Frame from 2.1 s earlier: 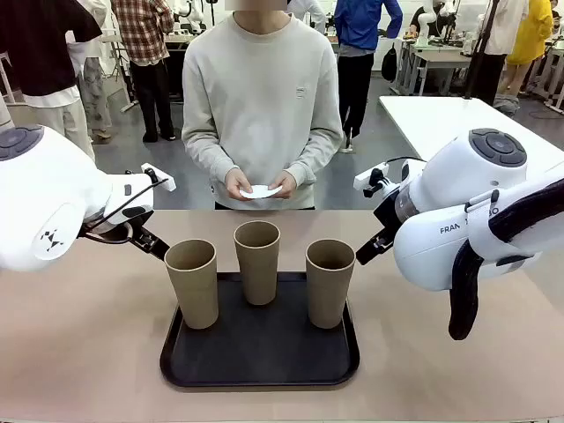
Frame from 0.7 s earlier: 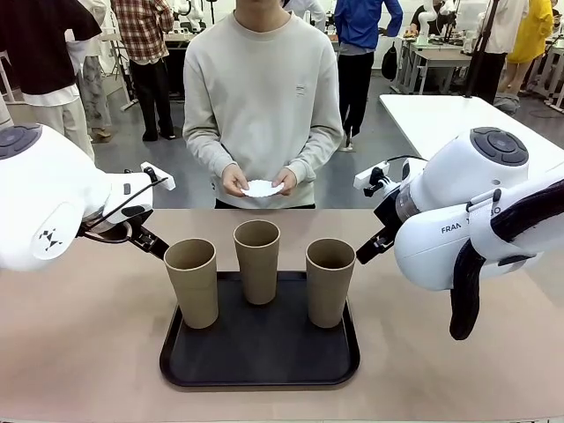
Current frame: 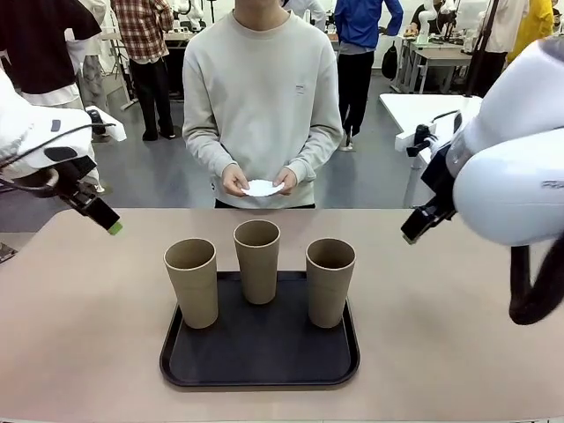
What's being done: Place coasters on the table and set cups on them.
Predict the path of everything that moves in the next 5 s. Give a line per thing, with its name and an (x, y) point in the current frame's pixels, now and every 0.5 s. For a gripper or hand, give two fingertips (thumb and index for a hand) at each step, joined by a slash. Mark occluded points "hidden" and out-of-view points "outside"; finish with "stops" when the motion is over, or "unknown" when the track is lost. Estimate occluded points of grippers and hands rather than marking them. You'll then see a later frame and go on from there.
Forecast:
white scalloped paper coaster: (262, 189) (262, 189) (262, 189) (262, 189) (264, 189) (265, 189) (264, 189) (263, 208) (276, 240) stops
white scalloped paper coaster: (263, 188) (263, 189) (263, 189) (263, 189) (265, 188) (266, 188) (267, 187) (269, 179) (269, 177) (258, 180) (247, 181)
hand on the left: (248, 189)/(244, 195) (247, 189)/(243, 195) (247, 189)/(244, 195) (247, 189)/(244, 196) (249, 189)/(246, 195) (250, 189)/(247, 195) (247, 187)/(248, 194) (249, 204)/(250, 211) (261, 217)/(256, 226) (247, 178)/(247, 191) (240, 182)/(240, 189)
hand on the right: (274, 184)/(279, 192) (275, 185)/(279, 193) (274, 185)/(279, 193) (274, 185)/(278, 193) (276, 184)/(278, 193) (278, 184)/(277, 193) (279, 182)/(274, 192) (281, 176)/(274, 184) (279, 173)/(272, 182) (269, 177)/(264, 185) (257, 179)/(254, 188)
robot's left gripper: (114, 238)/(84, 215) (96, 257)/(66, 238) (83, 228)/(64, 228) outside/(12, 237) outside outside stops
robot's right gripper: (450, 223)/(414, 245) (472, 248)/(433, 272) (491, 261)/(458, 263) (550, 282)/(551, 238) outside outside stops

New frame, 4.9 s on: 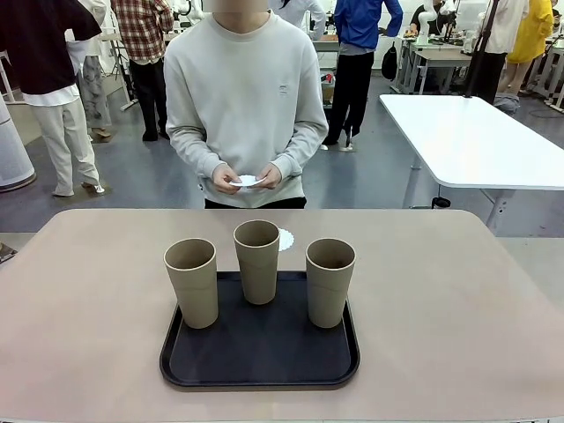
white scalloped paper coaster: (248, 181) (247, 183) (252, 181) (264, 182) stops
hand on the left: (241, 182)/(240, 189) (240, 183)/(239, 190) (243, 180)/(245, 188) (255, 182)/(254, 189) stops
hand on the right: (257, 178)/(254, 187) (257, 181)/(254, 190) (264, 179)/(260, 187) (273, 180)/(271, 188) stops
robot's left gripper: outside outside outside outside (47, 189)/(35, 186) (77, 226)/(68, 194) (77, 233)/(69, 204) (86, 229)/(81, 201) (117, 226)/(118, 195) (119, 278)/(133, 247) (124, 278)/(142, 245)

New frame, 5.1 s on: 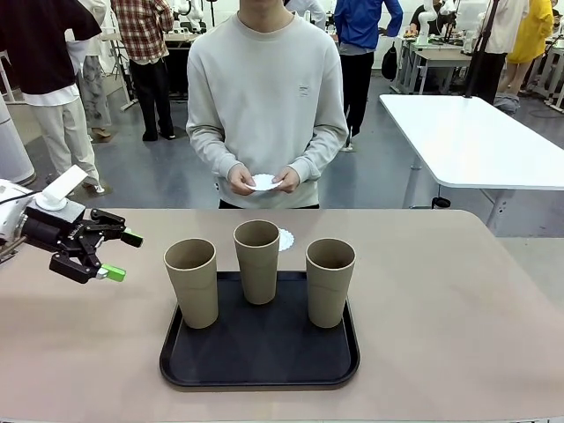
robot's left gripper: (128, 277)/(145, 244) (137, 277)/(152, 245) (137, 278)/(152, 247) (136, 285)/(157, 255) (147, 290)/(168, 260) (155, 294)/(176, 265) (166, 294)/(188, 265) (175, 297)/(197, 268) (183, 301)/(206, 272) (191, 305)/(212, 278) (191, 305)/(212, 278)

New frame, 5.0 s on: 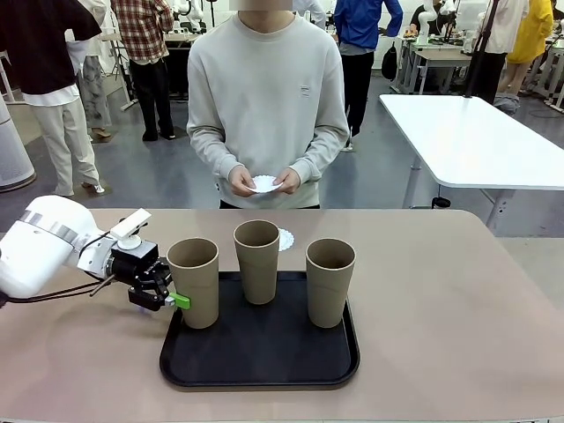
tall tan cup: (196, 281) (173, 229) (157, 182) (155, 163) (167, 147) (198, 133) (243, 156) (268, 158) (268, 158) (268, 163) (271, 170)
robot's left gripper: (191, 305)/(212, 278) (167, 251)/(192, 222) (150, 195)/(179, 168) (150, 196)/(179, 170) (168, 151)/(187, 135) (204, 154)/(216, 141) (248, 173)/(259, 160) (268, 173)/(278, 159) (267, 173)/(277, 159) (268, 177)/(278, 163) (274, 189)/(284, 173)

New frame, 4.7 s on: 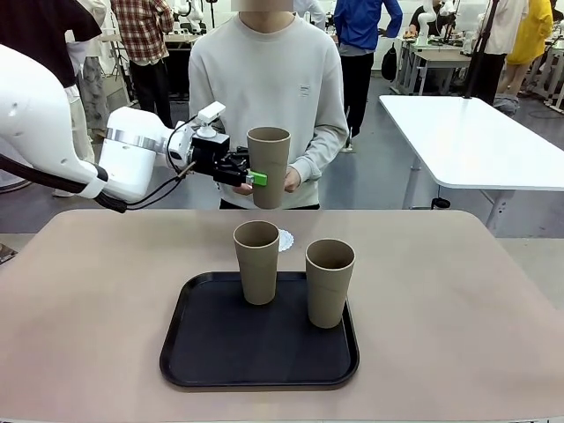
tall tan cup: (268, 166) (273, 173) (275, 180) (274, 191) (273, 205) (274, 208) stops
robot's left gripper: (270, 183)/(279, 168) (276, 191)/(286, 175) (277, 192)/(287, 176) (272, 212)/(283, 196) (272, 222)/(284, 205) (272, 224)/(283, 206) (275, 222)/(286, 205) (275, 222)/(285, 207) (275, 224)/(285, 209) stops

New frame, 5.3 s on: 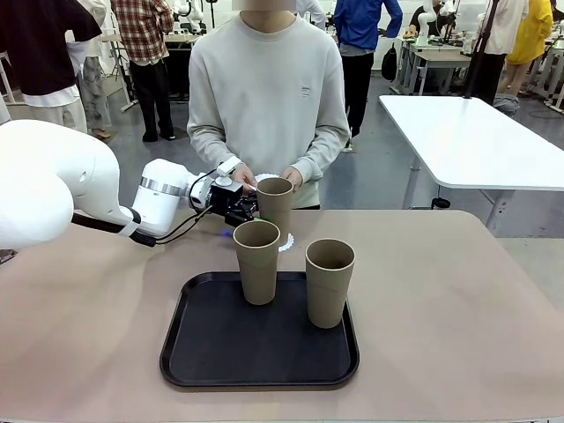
robot's left gripper: (270, 227)/(283, 210) (265, 225)/(278, 209) (260, 222)/(273, 206) (254, 216)/(266, 200) (236, 214)/(249, 199) (224, 217)/(230, 205) (215, 213)/(209, 201) (187, 208)/(171, 197) (180, 206)/(161, 195) stops

